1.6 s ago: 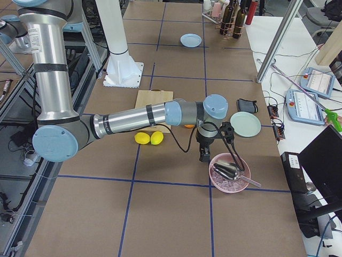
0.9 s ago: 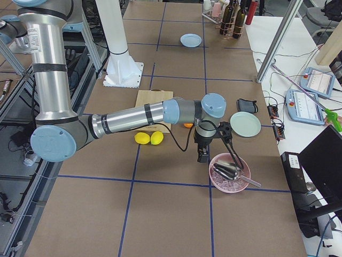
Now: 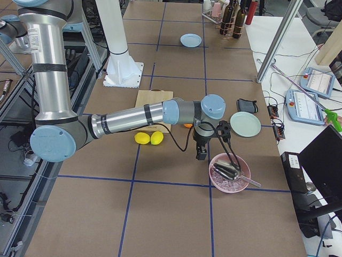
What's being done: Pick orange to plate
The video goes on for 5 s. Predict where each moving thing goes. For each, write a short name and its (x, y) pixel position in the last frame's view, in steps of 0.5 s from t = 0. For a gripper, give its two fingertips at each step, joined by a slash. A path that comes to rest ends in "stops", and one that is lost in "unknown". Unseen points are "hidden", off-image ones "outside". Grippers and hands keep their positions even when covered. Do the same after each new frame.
light blue plate: (191, 40) (191, 40) (191, 40) (191, 40) (190, 43) (191, 44) (191, 49) (189, 61) (186, 73) (185, 78) (185, 78)
right gripper (near arm): (200, 160)/(202, 156) (200, 160)/(201, 157) (199, 160)/(200, 157) (198, 160)/(199, 157) (199, 158)/(200, 155) (199, 157)/(200, 154) (199, 156)/(200, 153) (199, 153)/(200, 149) (198, 149)/(199, 146) (198, 136)/(199, 133) (194, 125)/(194, 121)
left gripper (far arm): outside outside outside (191, 38)/(191, 36) (189, 40)/(189, 37) (190, 40)/(190, 38) (191, 43)/(191, 41) (188, 55)/(188, 53) (185, 67)/(185, 65) (185, 65)/(185, 63) (185, 61)/(185, 59)

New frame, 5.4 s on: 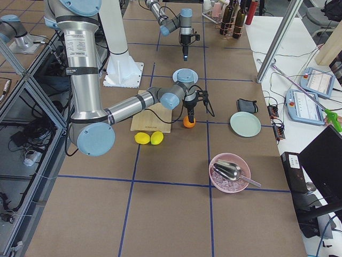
orange: (189, 122) (189, 122) (189, 122) (189, 122) (189, 121) (189, 110) (189, 85) (188, 77) (186, 76) stops
right gripper (near arm): (191, 123)/(191, 118) (191, 124)/(191, 118) (191, 125)/(190, 119) (190, 125)/(190, 119) (189, 126)/(189, 118) (187, 115)/(189, 108) (186, 90)/(190, 83) (184, 82)/(190, 75) (183, 81)/(189, 74) (182, 79)/(189, 73) (182, 77)/(188, 72)
left gripper (far arm): (185, 60)/(185, 58) (186, 61)/(186, 59) (186, 61)/(186, 59) (186, 61)/(186, 59) (186, 60)/(186, 58) (186, 55)/(186, 53) (184, 43)/(184, 40) (184, 36)/(184, 34) (184, 31)/(184, 29) (185, 29)/(185, 27) (185, 29)/(185, 26)

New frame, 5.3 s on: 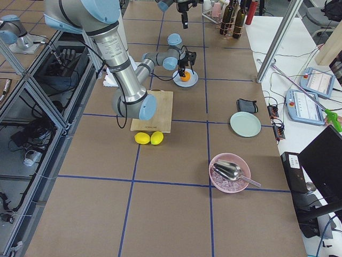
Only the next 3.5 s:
right gripper (near arm): (182, 76)/(188, 71) (189, 97)/(193, 92) (196, 118)/(198, 113) (202, 137)/(202, 133) (202, 147)/(202, 143) (202, 157)/(203, 153) (204, 160)/(205, 157) (205, 157)/(207, 154)
left gripper (far arm): (185, 28)/(185, 26) (187, 21)/(187, 19) (188, 14)/(188, 12) (190, 8)/(190, 5) outside outside outside outside

